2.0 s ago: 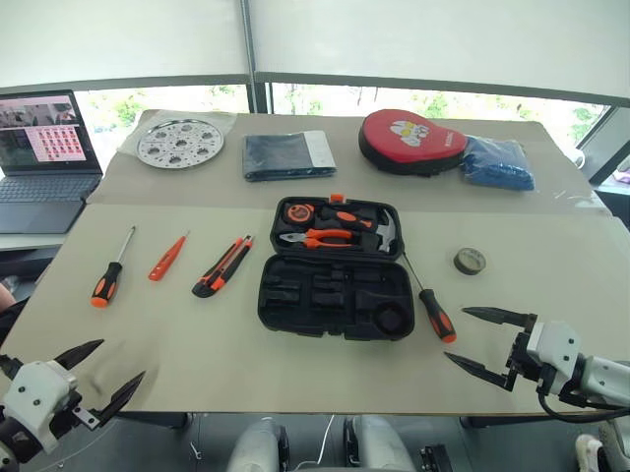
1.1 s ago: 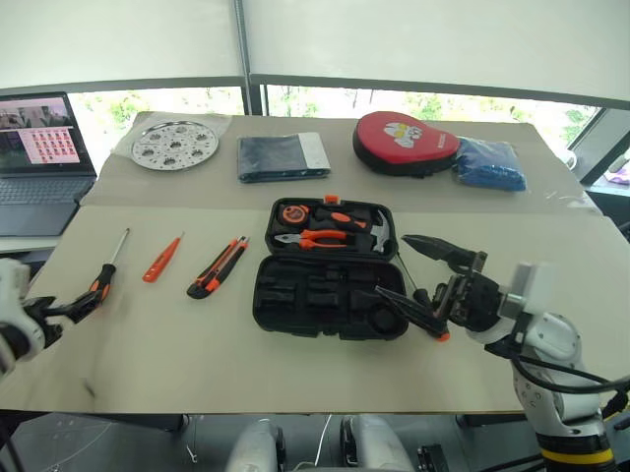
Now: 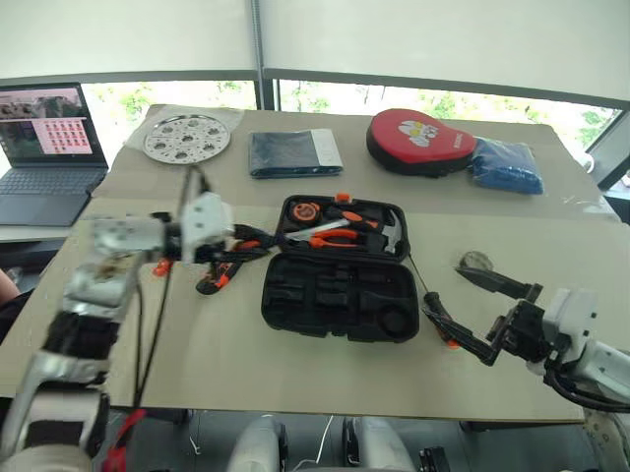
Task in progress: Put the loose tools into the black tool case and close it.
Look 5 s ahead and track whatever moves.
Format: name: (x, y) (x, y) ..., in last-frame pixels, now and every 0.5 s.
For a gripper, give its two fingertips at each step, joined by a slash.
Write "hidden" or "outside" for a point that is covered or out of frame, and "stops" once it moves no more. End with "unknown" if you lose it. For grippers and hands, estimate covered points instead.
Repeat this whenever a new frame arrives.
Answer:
black tool case: (341, 271) (341, 270) (341, 269) (338, 269) (342, 269) (340, 268) (340, 268) (335, 269) (310, 269) (268, 269) (257, 270)
black and orange screwdriver: (276, 240) (297, 252) (319, 264) (320, 266) (323, 268) (321, 268) (322, 267) (317, 269) (293, 269) (254, 266) (244, 267)
black and orange screwdriver: (436, 309) (437, 307) (437, 305) (435, 304) (437, 305) (434, 304) (434, 304) (437, 296) (440, 260) (414, 273) (354, 263)
orange voltage tester pen: (172, 254) (172, 254) (172, 255) (171, 257) (177, 257) (175, 257) (174, 257) (171, 257) (155, 264) (170, 259) (161, 261)
orange and black utility knife: (226, 265) (227, 265) (227, 265) (225, 267) (230, 267) (228, 267) (227, 267) (224, 268) (210, 272) (187, 265) (178, 268)
roll of black tape: (475, 265) (475, 264) (475, 263) (471, 261) (473, 263) (471, 261) (471, 261) (470, 260) (454, 254) hidden (462, 257)
left gripper: (279, 240)/(270, 252) (302, 251)/(295, 261) (326, 261)/(320, 271) (336, 258)/(329, 266) (333, 263)/(321, 279) (287, 267)/(282, 295) (217, 271)/(226, 318) (252, 279)/(258, 333) (242, 277)/(256, 324) (226, 285)/(242, 329) (193, 268)/(213, 306)
right gripper: (455, 268)/(422, 309) (470, 284)/(438, 323) (485, 299)/(454, 337) (483, 301)/(450, 338) (478, 294)/(443, 329) (485, 297)/(450, 327) (487, 309)/(455, 332) (446, 295)/(427, 307) (439, 253)/(432, 265) (421, 265)/(414, 281) (363, 254)/(358, 273)

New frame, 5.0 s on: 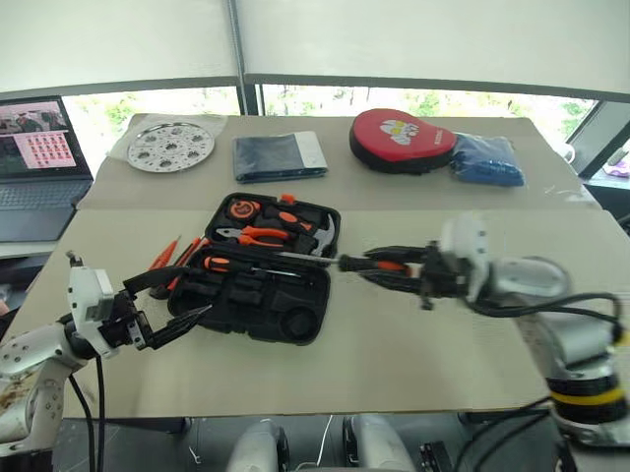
black and orange screwdriver: (354, 263) (272, 276) (274, 284) (277, 272) (277, 278) (277, 283) stops
left gripper: (193, 268)/(213, 306) (175, 279)/(200, 317) (171, 286)/(196, 324) (172, 285)/(198, 322) (173, 284)/(199, 320) (174, 282)/(200, 319) (156, 285)/(186, 317) (134, 289)/(168, 316) (90, 305)/(130, 322) (37, 330)/(82, 325) (154, 256)/(154, 262)
right gripper: (363, 254)/(358, 273) (278, 266)/(272, 283) (282, 276)/(276, 292) (287, 265)/(281, 281) (285, 261)/(278, 277) (282, 257)/(275, 273) (283, 253)/(279, 265) (289, 244)/(285, 257) (325, 238)/(312, 262) (398, 237)/(376, 284) (374, 218)/(352, 273)

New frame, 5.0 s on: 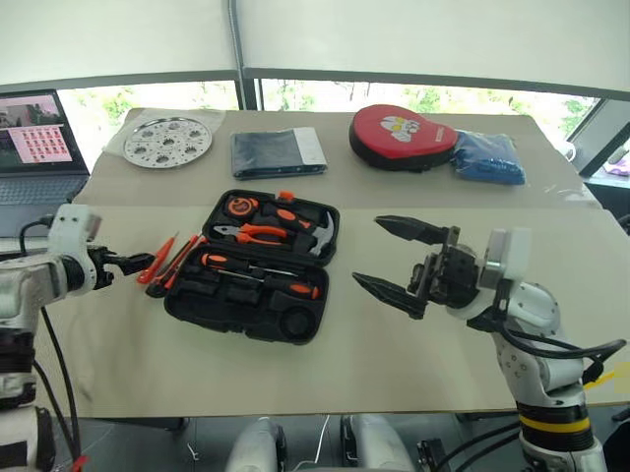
black tool case: (254, 267) (263, 266) (261, 266) (261, 267) (258, 267) (270, 265) (258, 266) (262, 265) stops
black and orange screwdriver: (242, 265) (251, 264) (249, 264) (249, 264) (246, 265) (257, 261) (246, 264) (250, 263) stops
orange voltage tester pen: (156, 260) (161, 255) (154, 256) (153, 256) (150, 256) (163, 249) (151, 255) (149, 255) (232, 256) (236, 276) (233, 277)
orange and black utility knife: (175, 266) (185, 263) (182, 264) (182, 264) (180, 265) (193, 259) (180, 264) (183, 263) stops
roll of black tape: (462, 257) (471, 261) (469, 260) (467, 259) (464, 258) (474, 264) (464, 259) (468, 260) stops
left gripper: (154, 256)/(154, 262) (168, 252)/(167, 258) (155, 250)/(155, 256) (216, 238)/(213, 259) (139, 236)/(166, 257) (70, 281)/(110, 288) (157, 251)/(165, 252) (156, 248)/(159, 253) (228, 245)/(224, 264) (236, 267)/(230, 281) (234, 267)/(229, 282)
right gripper: (374, 218)/(352, 273) (379, 235)/(357, 287) (384, 240)/(362, 292) (389, 251)/(370, 304) (381, 245)/(361, 299) (374, 242)/(353, 296) (375, 240)/(352, 291) (380, 239)/(355, 289) (384, 252)/(365, 303) (377, 270)/(362, 323) (379, 271)/(363, 323)

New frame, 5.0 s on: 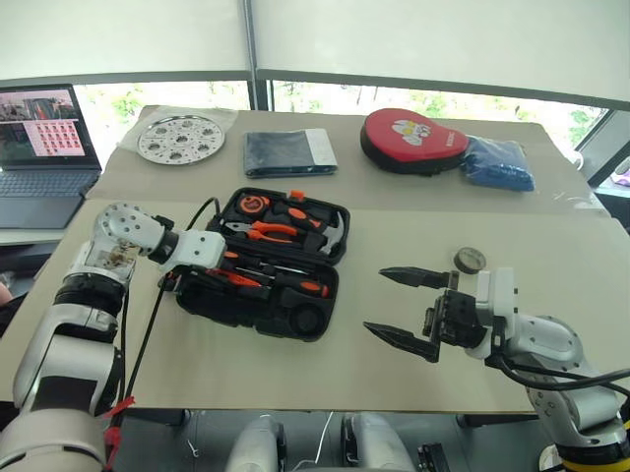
orange and black utility knife: (187, 261) (189, 261) (191, 262) (185, 265) (196, 259) (189, 263) (190, 259) (197, 258) (224, 269) (237, 288) (248, 304)
left gripper: (234, 267)/(229, 282) (246, 256)/(243, 267) (246, 266)/(242, 273) (200, 268)/(203, 278) (75, 329)/(113, 334) (131, 277)/(166, 287) (174, 252)/(196, 264) (189, 252)/(200, 267) (217, 259)/(215, 285) (228, 279)/(224, 300) (236, 295)/(231, 313)
right gripper: (379, 271)/(363, 323) (377, 272)/(362, 324) (378, 271)/(362, 321) (386, 266)/(368, 313) (399, 264)/(379, 309) (395, 242)/(371, 289) (387, 230)/(363, 279) (390, 234)/(366, 285) (394, 248)/(374, 302) (389, 267)/(375, 322) (386, 282)/(376, 337)

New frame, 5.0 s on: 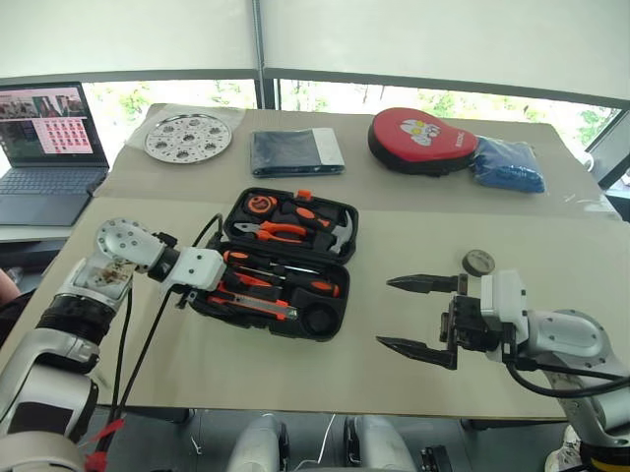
left gripper: (236, 295)/(231, 313) (250, 287)/(248, 312) (256, 293)/(254, 301) (265, 291)/(263, 298) (276, 289)/(273, 296) (273, 291)/(270, 297) (270, 292)/(267, 299) (270, 291)/(266, 315) (229, 256)/(245, 302) (253, 261)/(258, 313) (268, 263)/(275, 317)
right gripper: (386, 282)/(376, 337) (393, 281)/(380, 331) (401, 282)/(385, 327) (402, 286)/(385, 331) (402, 285)/(385, 330) (401, 286)/(384, 331) (400, 286)/(383, 331) (401, 284)/(383, 328) (527, 303)/(490, 329) (516, 247)/(485, 275) (474, 259)/(462, 281)

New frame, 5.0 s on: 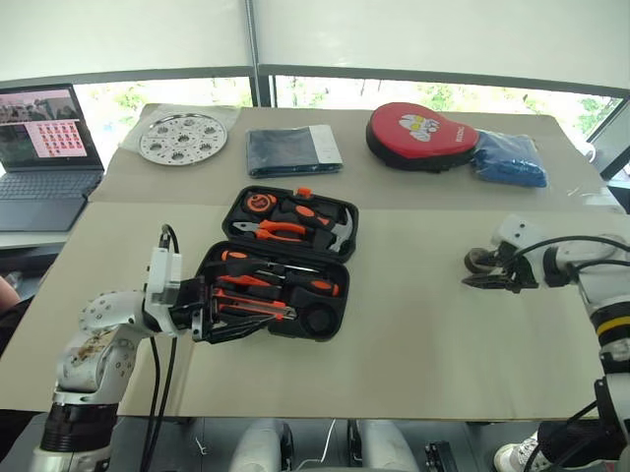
black tool case: (276, 264) (275, 262) (275, 261) (272, 261) (272, 262) (269, 264) (277, 265) (303, 274) (329, 283) (341, 285) (344, 287)
black and orange screwdriver: (263, 263) (262, 261) (262, 260) (259, 260) (259, 262) (256, 263) (263, 265) (285, 274) (307, 284) (317, 288) (321, 289)
black and orange screwdriver: (296, 279) (296, 278) (296, 277) (293, 278) (294, 279) (291, 280) (299, 281) (324, 288) (348, 295) (360, 297) (362, 300)
orange voltage tester pen: (242, 278) (242, 277) (241, 275) (238, 276) (239, 278) (237, 280) (243, 281) (270, 294) (296, 307) (308, 311) (309, 312)
orange and black utility knife: (248, 304) (248, 302) (248, 300) (246, 301) (247, 304) (246, 306) (253, 307) (283, 320) (312, 333) (325, 338) (327, 338)
roll of black tape: (479, 261) (404, 283) (328, 306) (322, 307) (320, 310) (316, 317) (324, 318) (356, 324) (388, 330) (401, 332) (404, 335)
left gripper: (268, 263)/(275, 317) (242, 283)/(251, 334) (217, 303)/(228, 351) (225, 299)/(237, 348) (230, 295)/(244, 342) (220, 277)/(236, 312) (188, 242)/(201, 250) (222, 256)/(230, 263) (256, 270)/(260, 277) (271, 275)/(273, 281) (275, 274)/(277, 281)
right gripper: (474, 259)/(462, 281) (401, 283)/(390, 304) (328, 307)/(318, 326) (322, 309)/(314, 327) (318, 312)/(314, 334) (318, 314)/(323, 344) (362, 277)/(359, 285) (382, 279)/(380, 287) (402, 281)/(401, 290) (413, 292)/(413, 301) (419, 306)/(419, 314)

